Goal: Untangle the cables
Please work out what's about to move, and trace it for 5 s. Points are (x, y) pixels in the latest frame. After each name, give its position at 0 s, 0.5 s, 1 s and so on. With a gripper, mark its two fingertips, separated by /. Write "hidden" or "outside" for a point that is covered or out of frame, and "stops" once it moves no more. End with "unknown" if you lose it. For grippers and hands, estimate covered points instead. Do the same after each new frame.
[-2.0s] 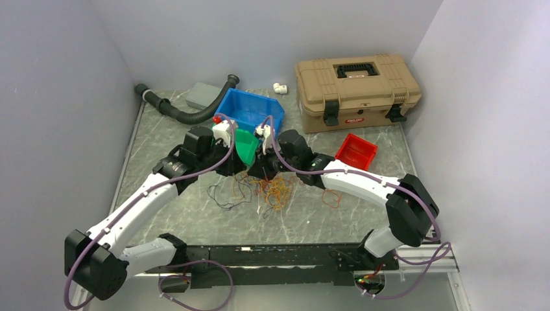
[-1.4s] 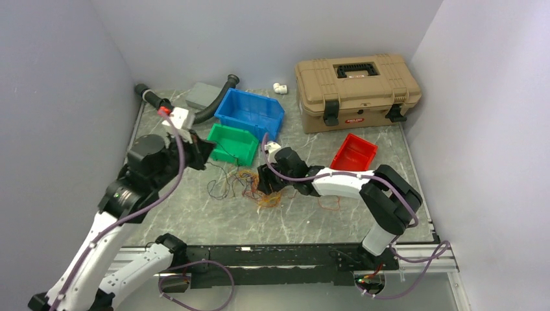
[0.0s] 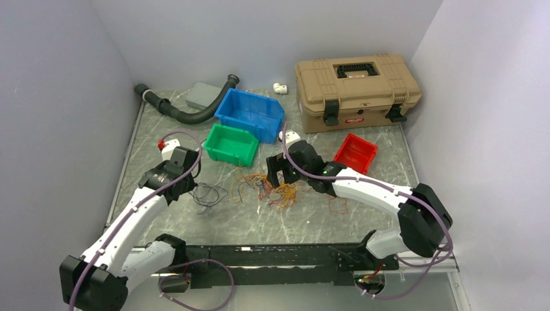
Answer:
dark purple cable: (206, 194) (205, 195) (210, 193) (206, 186) (195, 132) (219, 78) (237, 98) (249, 113) stops
robot's left gripper: (182, 185)/(185, 185) (187, 194)/(203, 186) (193, 197)/(200, 194) (190, 179)/(190, 179) (188, 118)/(188, 118) (216, 77)/(216, 77) (236, 81)/(236, 81) (226, 98)/(248, 94) (237, 145)/(259, 149) (255, 169)/(273, 177) (268, 174)/(283, 183)
robot's right gripper: (268, 178)/(289, 168) (267, 177)/(287, 166) (267, 177)/(287, 166) (272, 175)/(292, 164) (279, 168)/(301, 159) (285, 163)/(308, 155) (289, 163)/(312, 156) (288, 165)/(311, 159) (286, 180)/(305, 175) (292, 192)/(305, 191) (294, 181)/(295, 181)

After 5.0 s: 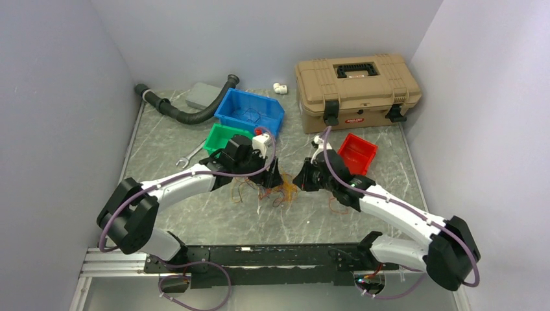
yellow cable: (286, 188) (287, 185) (292, 166) (318, 121) (348, 110) hidden (351, 119) (349, 142) (353, 142) (358, 126) (354, 146)
orange cable: (272, 189) (272, 187) (275, 181) (276, 175) (247, 169) (212, 180) (215, 172) (216, 170) (217, 170) (220, 169) (225, 167)
orange cable: (331, 199) (331, 199) (330, 197) (312, 189) (300, 181) (276, 184) stops
multicolored tangle of cables: (264, 189) (264, 190) (262, 185) (262, 183) (239, 177) (209, 180) (212, 178) (212, 178) (214, 178) (216, 179) (218, 181)
robot's left gripper: (268, 174)/(283, 183) (277, 175)/(289, 184) (282, 180)/(290, 185) (275, 188)/(275, 188) (235, 175)/(235, 175) (195, 188)/(195, 188) (209, 179)/(209, 179) (209, 175)/(209, 175) (212, 175)/(212, 175) (215, 174)/(215, 174) (219, 171)/(219, 171)
robot's right gripper: (294, 181)/(295, 181) (293, 171)/(293, 171) (292, 138)/(292, 138) (335, 81)/(335, 81) (394, 79)/(395, 79) (421, 100)/(421, 100) (365, 111)/(366, 111) (360, 127)/(360, 127) (366, 125)/(366, 125) (380, 96)/(380, 96) (369, 131)/(370, 131)

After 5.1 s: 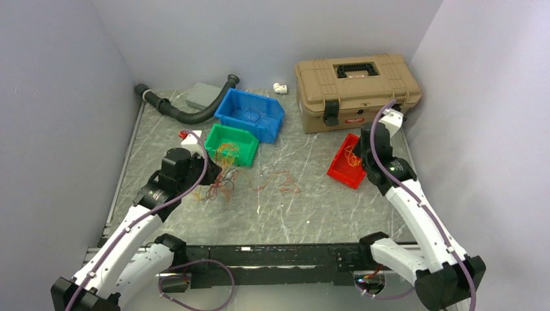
yellow cable: (352, 156) (355, 161) (350, 166) (352, 163) (355, 160) (350, 166) stops
orange cable: (226, 166) (229, 167) (233, 168) (231, 168) (229, 168) (248, 147) (254, 134) (249, 127) (245, 120) (242, 127) (241, 138)
orange cable: (274, 182) (274, 182) (274, 182) (274, 182) (274, 182) (257, 190) (253, 196) (259, 199) (265, 203) stops
multicolored tangle of cables: (219, 181) (222, 182) (225, 184) (224, 185) (223, 185) (226, 191) (228, 193) stops
robot's left gripper: (221, 168)/(221, 168) (221, 169)/(221, 169) (225, 170)/(225, 170) (221, 169)/(221, 169) (218, 168)/(218, 168) (205, 171)/(223, 175) (210, 159)/(232, 168) (233, 153)/(249, 159) (190, 165)/(213, 157) (160, 173)/(185, 159) (158, 173)/(184, 161)
robot's right gripper: (363, 142)/(364, 142) (367, 157)/(367, 157) (352, 147)/(368, 156) (273, 174)/(290, 164) (251, 187)/(254, 184) (263, 123)/(263, 123) (268, 82)/(268, 82) (270, 77)/(270, 77) (250, 75)/(251, 74) (219, 91)/(220, 91) (233, 115)/(233, 115)

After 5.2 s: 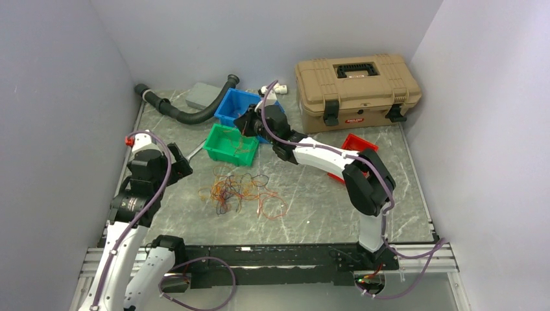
robot's left gripper: (160, 173)/(186, 161) (169, 170)/(195, 163) (173, 169)/(199, 164) (189, 172)/(212, 169) (200, 174)/(222, 171) (196, 169)/(219, 169) (195, 169)/(218, 170) (195, 169)/(218, 170) (195, 169)/(218, 170) (200, 177)/(222, 176) (202, 177)/(223, 177)
robot's right gripper: (235, 121)/(235, 121) (217, 131)/(218, 131) (227, 145)/(235, 143) (226, 129)/(246, 125) (257, 144)/(269, 147) (251, 146)/(261, 151) (252, 150)/(259, 154) (255, 150)/(255, 150) (237, 137)/(241, 137) (243, 147)/(261, 146) (246, 144)/(260, 145)

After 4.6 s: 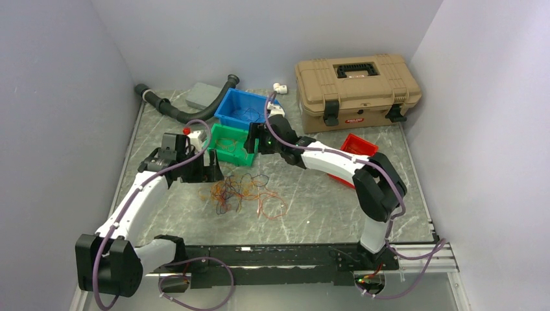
orange cable: (266, 204) (266, 204) (266, 204) (266, 204) (266, 204) (266, 204) (267, 205) (266, 206) (270, 195) (287, 166) (306, 135)
robot's left gripper: (202, 178)/(223, 178) (202, 177)/(222, 177) (202, 176)/(223, 177) (202, 177)/(223, 177) (200, 178)/(222, 179) (207, 168)/(231, 173) (209, 171)/(234, 177) (211, 171)/(236, 176) (214, 175)/(238, 180) (226, 183)/(246, 186) (218, 193)/(228, 192)
robot's right gripper: (245, 146)/(263, 145) (243, 144)/(256, 145) (242, 144)/(243, 144) (240, 146)/(245, 146) (256, 155)/(276, 152) (273, 194)/(294, 188) (260, 199)/(280, 193) (266, 206)/(277, 200) (285, 203)/(286, 203) (286, 182)/(286, 182) (323, 137)/(323, 137)

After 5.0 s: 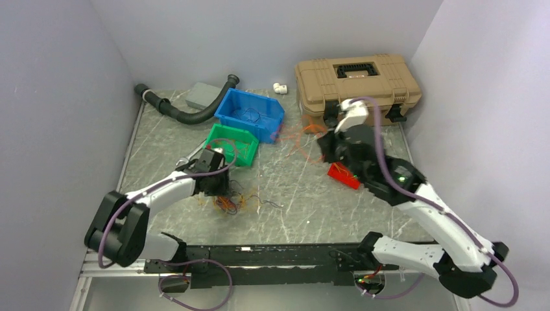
orange cable: (303, 138) (290, 128) (264, 128) (242, 134) (228, 142) (227, 145) (228, 147) (231, 147) stops
robot's left gripper: (219, 193)/(229, 192) (207, 183)/(219, 180) (191, 167)/(216, 164) (168, 170)/(197, 165) (164, 172)/(193, 168) (164, 172)/(193, 168) (175, 174)/(203, 173) (194, 183)/(219, 183) (204, 190)/(227, 188) (202, 186)/(225, 184) (210, 178)/(232, 179)
robot's right gripper: (319, 140)/(319, 140) (338, 120)/(338, 120) (280, 125)/(280, 125) (245, 123)/(245, 123) (243, 140)/(244, 140) (240, 142)/(240, 142) (236, 143)/(245, 137) (251, 166)/(265, 158) (246, 181)/(257, 176) (248, 185)/(248, 185) (253, 158)/(254, 158)

